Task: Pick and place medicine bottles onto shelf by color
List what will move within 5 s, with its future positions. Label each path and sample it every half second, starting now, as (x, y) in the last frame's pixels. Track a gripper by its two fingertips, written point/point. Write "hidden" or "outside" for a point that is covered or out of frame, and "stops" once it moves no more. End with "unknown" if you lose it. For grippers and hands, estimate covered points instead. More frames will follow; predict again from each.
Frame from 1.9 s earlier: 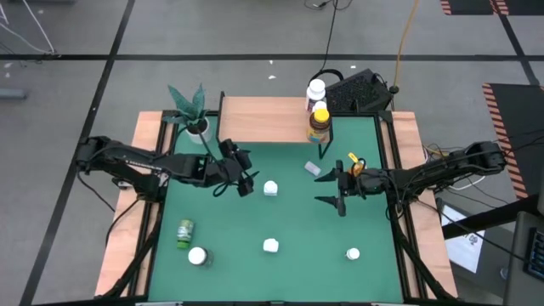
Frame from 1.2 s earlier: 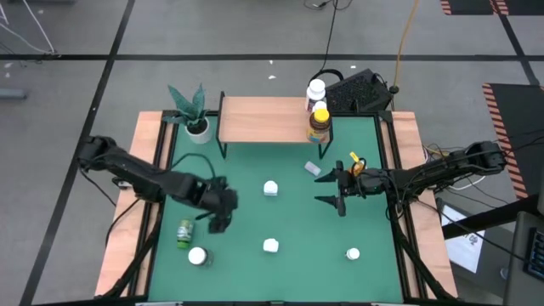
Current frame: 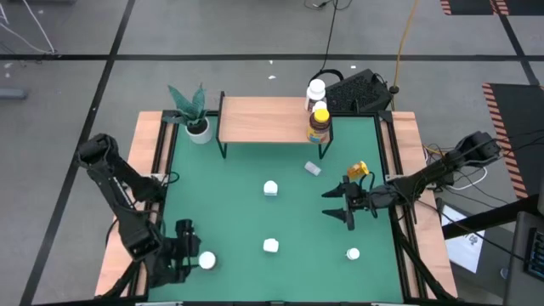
white-capped bottle with red and green label: (209, 261) (218, 258) (218, 255) (225, 240) (226, 236) (227, 233) (231, 232) (240, 237) (249, 241) (258, 239) (265, 235)
robot's left gripper: (202, 242)/(200, 265) (216, 244)/(215, 267) (219, 246)/(218, 268) (234, 223)/(240, 243) (237, 221)/(243, 241) (230, 224)/(237, 243) (226, 226)/(231, 240) (233, 226)/(236, 241) (255, 235)/(251, 252) (266, 231)/(261, 248) (271, 227)/(268, 243)
robot's right gripper: (322, 211)/(321, 197) (322, 211)/(321, 196) (322, 211)/(321, 196) (322, 210)/(321, 196) (322, 211)/(321, 196) (321, 210)/(321, 196) (321, 209)/(321, 195) (318, 214)/(316, 198) (293, 241)/(286, 222) (275, 249)/(267, 231) (261, 243)/(256, 225)

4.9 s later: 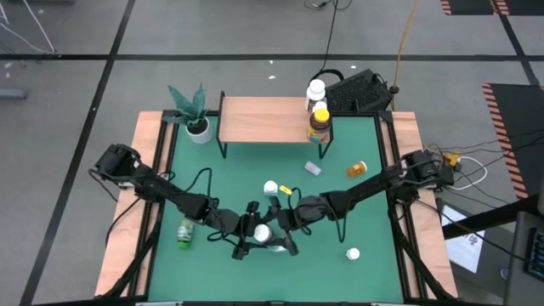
white-capped bottle with red and green label: (264, 235) (266, 235) (277, 243) (277, 245) (274, 245) (271, 244) (269, 230) (265, 202) (262, 188) (263, 187) (264, 196)
small white square bottle: (277, 245) (280, 241) (289, 244) stops
robot's left gripper: (271, 229)/(267, 245) (271, 224)/(268, 243) (277, 231)/(269, 255) (276, 234)/(266, 257) (277, 235)/(267, 258) (277, 237)/(266, 259) (275, 220)/(273, 238) (259, 189)/(268, 204) (256, 178)/(267, 192) (257, 178)/(267, 193) (262, 188)/(271, 205)
robot's right gripper: (261, 245)/(255, 228) (262, 241)/(259, 226) (285, 256)/(272, 247) (282, 256)/(269, 245) (282, 258)/(269, 247) (277, 257)/(266, 245) (271, 251)/(259, 234) (273, 207)/(276, 186) (264, 191)/(271, 175) (262, 189)/(268, 175) (266, 200)/(268, 185)

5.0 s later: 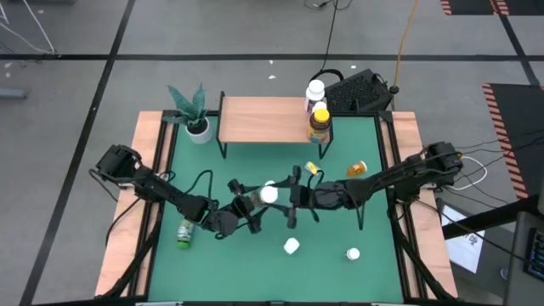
white-capped bottle with red and green label: (264, 196) (271, 212) (278, 228) (278, 215) (277, 214) (280, 202) (280, 200) (280, 198) stops
robot's left gripper: (262, 188)/(271, 205) (276, 214)/(276, 238) (280, 221)/(276, 242) (278, 209)/(279, 227) (278, 206)/(280, 225) (280, 194)/(284, 213) (281, 192)/(285, 211) stops
robot's right gripper: (266, 200)/(268, 185) (285, 233)/(278, 219) (283, 235)/(274, 220) (280, 215)/(277, 196) (298, 221)/(294, 203) (283, 215)/(283, 192) (280, 215)/(280, 194) (287, 215)/(286, 192) (282, 214)/(282, 193) (281, 211)/(282, 192) (286, 210)/(286, 188)

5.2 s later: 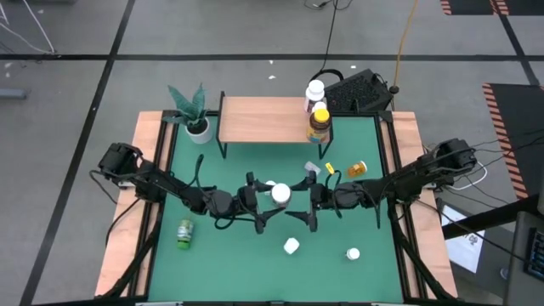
white-capped bottle with red and green label: (280, 196) (280, 194) (280, 196) (280, 199) (279, 199) (279, 200) (276, 177) (282, 128) (289, 104) stops
robot's left gripper: (281, 188)/(286, 207) (282, 187)/(286, 206) (282, 186)/(286, 205) (281, 187)/(286, 209) (280, 186)/(285, 210) (281, 191)/(284, 207) (277, 173)/(282, 188) (280, 111)/(287, 123) (296, 89)/(302, 100) (291, 87)/(298, 98) (289, 84)/(299, 101)
robot's right gripper: (284, 212)/(285, 190) (283, 209)/(284, 188) (280, 208)/(281, 190) (281, 210)/(282, 192) (282, 209)/(282, 192) (282, 211)/(282, 194) (291, 208)/(292, 184) (325, 193)/(325, 170) stops

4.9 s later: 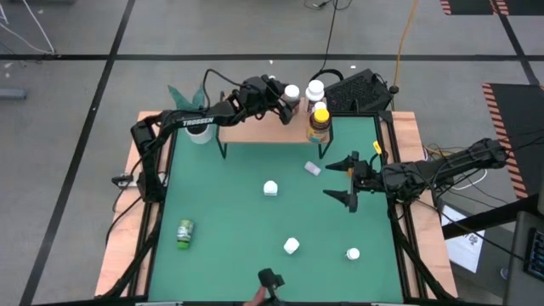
green-capped bottle: (184, 234) (184, 234) (184, 234) (184, 234) (183, 235) (193, 237) (229, 238) (254, 232) (260, 224) (264, 217) (270, 194)
robot's left gripper: (289, 85)/(299, 100) (272, 91)/(281, 111) (211, 174)/(218, 187) (184, 209)/(196, 221) (179, 224)/(192, 236) (194, 230)/(200, 237) (238, 232)/(238, 243) (258, 232)/(253, 245) (266, 210)/(264, 222) (268, 209)/(265, 223) (271, 185)/(273, 194)
robot's right gripper: (323, 190)/(325, 168) (323, 191)/(325, 169) (323, 191)/(325, 170) (323, 191)/(325, 171) (323, 191)/(325, 171) (317, 194)/(319, 173) (299, 220)/(294, 201) (291, 223)/(286, 207) (282, 227)/(279, 209) (282, 228)/(279, 207) (284, 225)/(285, 203)

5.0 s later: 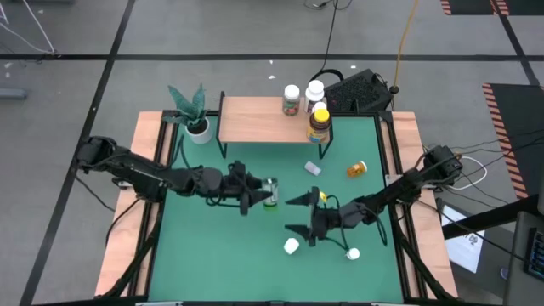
green-capped bottle: (270, 194) (269, 201) (269, 200) (269, 198) (271, 196) (282, 197) (285, 210) (281, 208) (280, 207) (279, 191) (277, 168)
robot's left gripper: (271, 185)/(273, 194) (271, 192)/(273, 199) (271, 191)/(273, 198) (271, 189)/(273, 197) (271, 179)/(274, 195) (267, 201)/(262, 228) (274, 196)/(273, 223) (282, 199)/(279, 225) (285, 200)/(283, 218) (284, 199)/(284, 213) (283, 146)/(286, 159)
robot's right gripper: (284, 225)/(285, 203) (286, 207)/(284, 207) (272, 203)/(268, 209) (270, 200)/(268, 202) (270, 199)/(270, 195) (281, 204)/(282, 191) (287, 217)/(282, 204) (281, 213)/(276, 201) (281, 214)/(276, 201) (282, 214)/(276, 199) (311, 188)/(309, 166)

